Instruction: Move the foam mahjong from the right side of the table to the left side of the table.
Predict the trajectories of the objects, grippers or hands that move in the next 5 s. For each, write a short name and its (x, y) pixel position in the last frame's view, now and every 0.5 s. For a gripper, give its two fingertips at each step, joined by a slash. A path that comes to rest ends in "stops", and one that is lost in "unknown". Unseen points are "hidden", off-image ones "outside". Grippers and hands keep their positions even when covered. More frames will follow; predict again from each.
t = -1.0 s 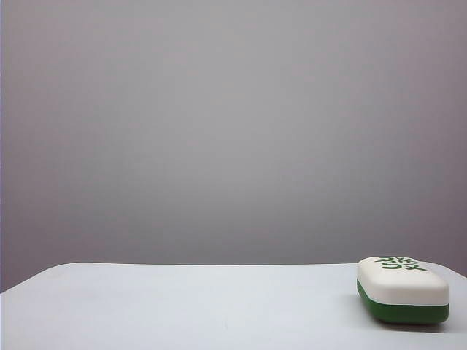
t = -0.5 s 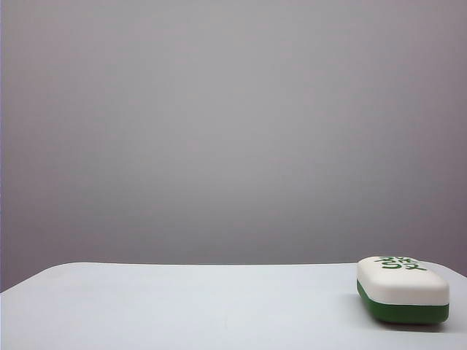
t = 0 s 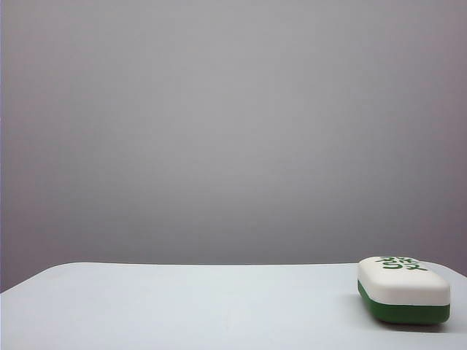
white and green foam mahjong tile: (403, 290) (403, 290) (403, 290) (403, 290) (403, 290) (383, 289) (357, 287) (326, 280) (279, 281) (239, 281) (200, 283)
robot's left gripper: outside (43, 37)/(43, 37) (38, 5)/(38, 5) (53, 59)/(53, 59) (67, 69)/(67, 69) (67, 69)/(67, 69) (66, 70)/(66, 70) (62, 73)/(62, 73) (60, 74)/(60, 74) (57, 76)/(57, 76) (47, 82)/(47, 82)
robot's right gripper: outside outside (446, 123)/(446, 123) (438, 208)/(438, 208) (448, 275)/(448, 275) (437, 284)/(437, 284) (392, 304)/(392, 304) (356, 286)/(356, 286) (316, 283)/(316, 283) (264, 286)/(264, 286) (232, 287)/(232, 287)

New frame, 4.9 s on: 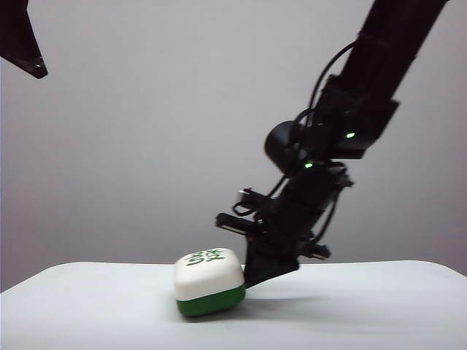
white and green foam mahjong tile: (209, 282) (133, 291) (98, 292) (62, 295) (50, 297) stops
robot's left gripper: (49, 82)/(49, 82) (19, 66)/(19, 66) (1, 47)/(1, 47) outside outside outside outside outside outside outside outside
robot's right gripper: (238, 286)/(238, 286) (170, 296)/(170, 296) (132, 298)/(132, 298) (83, 300)/(83, 300) (88, 307)/(88, 307) (140, 259)/(140, 259) (170, 93)/(170, 93) outside outside outside outside

